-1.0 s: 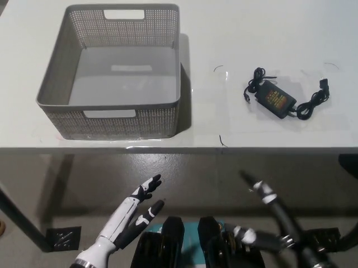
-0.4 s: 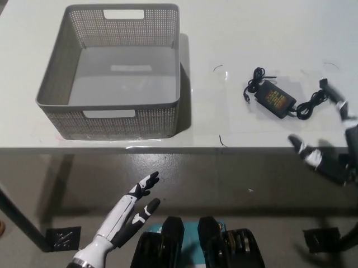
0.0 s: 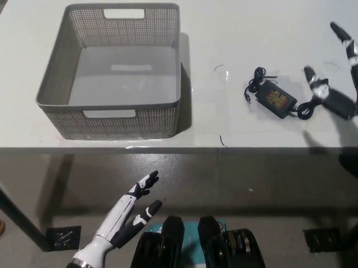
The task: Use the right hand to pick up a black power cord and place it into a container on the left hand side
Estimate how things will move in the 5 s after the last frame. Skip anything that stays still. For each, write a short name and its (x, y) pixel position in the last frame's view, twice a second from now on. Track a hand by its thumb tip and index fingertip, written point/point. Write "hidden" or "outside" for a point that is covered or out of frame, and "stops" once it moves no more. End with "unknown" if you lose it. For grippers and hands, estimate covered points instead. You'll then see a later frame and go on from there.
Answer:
black power adapter with cord: (282, 98) (282, 98) (282, 98) (282, 98) (282, 98) (282, 98) (281, 96) (282, 94) (289, 84) (294, 65) hidden
left robot hand: (160, 202)/(157, 171) (155, 216)/(155, 187) (156, 215)/(156, 186) (156, 213)/(157, 185) (157, 209)/(158, 180) (159, 205)/(160, 176) (163, 200)/(162, 169) (165, 194)/(164, 163) (165, 192)/(164, 162) (165, 186)/(165, 156) (166, 183)/(166, 153)
right robot hand: (306, 68)/(331, 23) (291, 54)/(303, 18) (276, 65)/(288, 30) (278, 89)/(290, 56) (278, 100)/(289, 70) (273, 103)/(281, 75) (265, 108)/(276, 82) (268, 107)/(277, 80) (278, 98)/(283, 69) (284, 79)/(286, 48) outside

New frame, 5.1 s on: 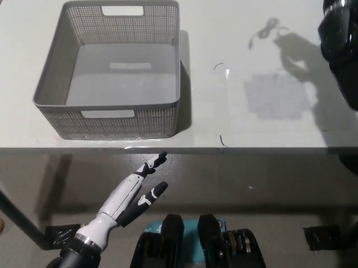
black power adapter with cord: hidden hidden hidden (87, 1) (90, 21) (95, 42) (103, 80) (106, 101) stops
left robot hand: (166, 183)/(166, 152) (169, 187)/(167, 154) (177, 194)/(171, 159) (181, 195)/(177, 159) (186, 193)/(179, 155) (189, 190)/(182, 152) (190, 189)/(185, 151) (191, 191)/(186, 152) (190, 192)/(186, 154) (178, 187)/(179, 156) (165, 189)/(164, 164)
right robot hand: outside outside outside (91, 0)/(92, 0) (87, 28)/(84, 2) (90, 56)/(85, 11) (99, 63)/(102, 11) (94, 29)/(110, 3) (143, 3)/(168, 0) (225, 76)/(260, 42) (242, 195)/(269, 142)

